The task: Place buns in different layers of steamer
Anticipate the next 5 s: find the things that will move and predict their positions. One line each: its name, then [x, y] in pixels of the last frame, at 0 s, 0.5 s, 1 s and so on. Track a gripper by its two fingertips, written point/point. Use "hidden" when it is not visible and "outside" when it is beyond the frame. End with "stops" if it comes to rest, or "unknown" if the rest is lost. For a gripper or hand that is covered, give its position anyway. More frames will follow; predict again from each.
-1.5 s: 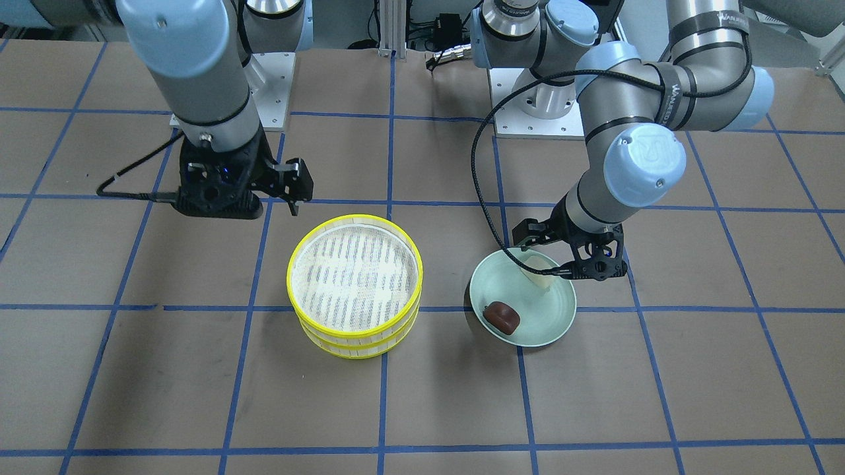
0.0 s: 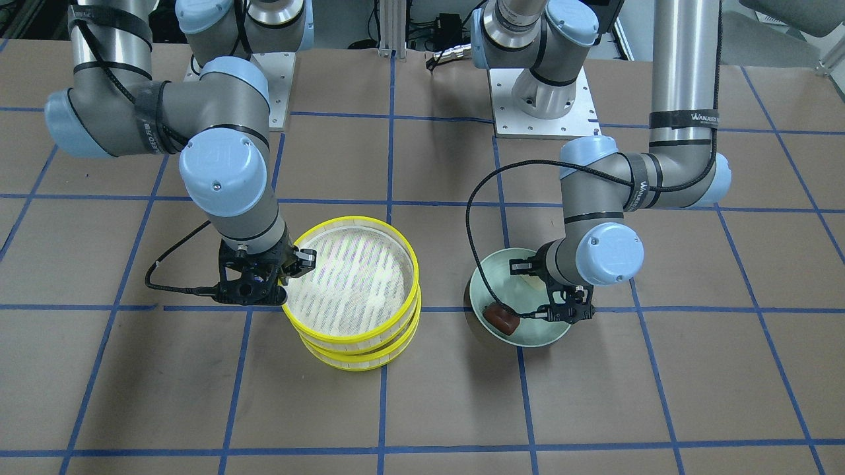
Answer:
yellow-rimmed steamer layer: [351, 284] [313, 280] [265, 276] [201, 273] [171, 273] [201, 278] [231, 282] [273, 286] [341, 290] [352, 291] [354, 292]
white bun: [537, 272] [545, 281] [551, 288] hidden hidden hidden hidden [395, 296] hidden hidden hidden
robot's left gripper: [545, 267]/[517, 269] [538, 273]/[533, 273] [537, 281]/[532, 282] [451, 283]/[446, 283] [387, 280]/[382, 282] [400, 275]/[364, 284] [445, 283]/[394, 292] [542, 304]/[491, 305] [544, 291]/[498, 293] [540, 296]/[498, 297] [539, 311]/[498, 313]
robot's right gripper: [284, 278]/[280, 277] [270, 261]/[265, 260] [196, 266]/[191, 265] [115, 264]/[110, 264] [87, 262]/[81, 262] [87, 261]/[82, 261] [119, 265]/[114, 265] [214, 272]/[209, 271] [277, 278]/[273, 277] [286, 279]/[282, 279] [290, 282]/[286, 281]

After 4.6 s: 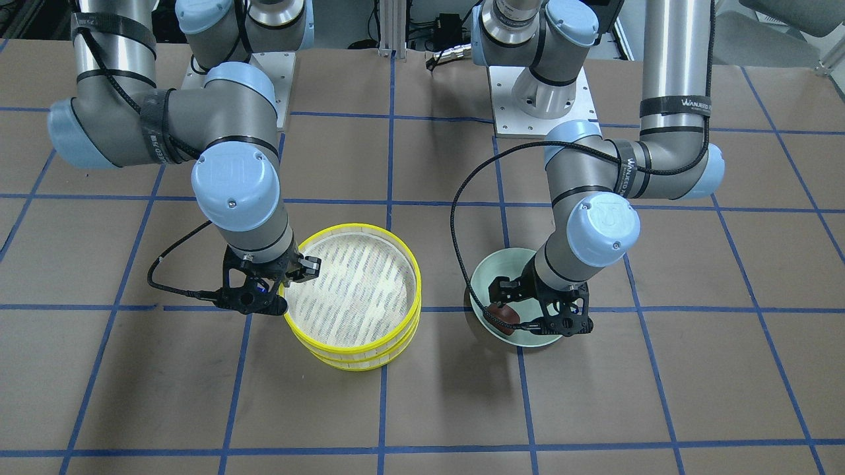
brown bun: [502, 317] [503, 317] [505, 318] [504, 315] [500, 309] [497, 304] [425, 277] [409, 272] [402, 270] stops
robot's left gripper: [541, 301]/[499, 302] [536, 312]/[495, 313] [528, 311]/[492, 313] [515, 313]/[501, 313] [516, 314]/[512, 314] [502, 296]/[498, 296] [427, 267]/[423, 267] [398, 264]/[393, 265] [405, 259]/[376, 265] [472, 250]/[417, 256] [603, 213]/[543, 218]
robot's right gripper: [287, 280]/[282, 279] [291, 282]/[287, 281] [296, 280]/[278, 278] [306, 271]/[252, 264] [296, 224]/[233, 217] [279, 164]/[209, 158] [240, 170]/[166, 169] stops

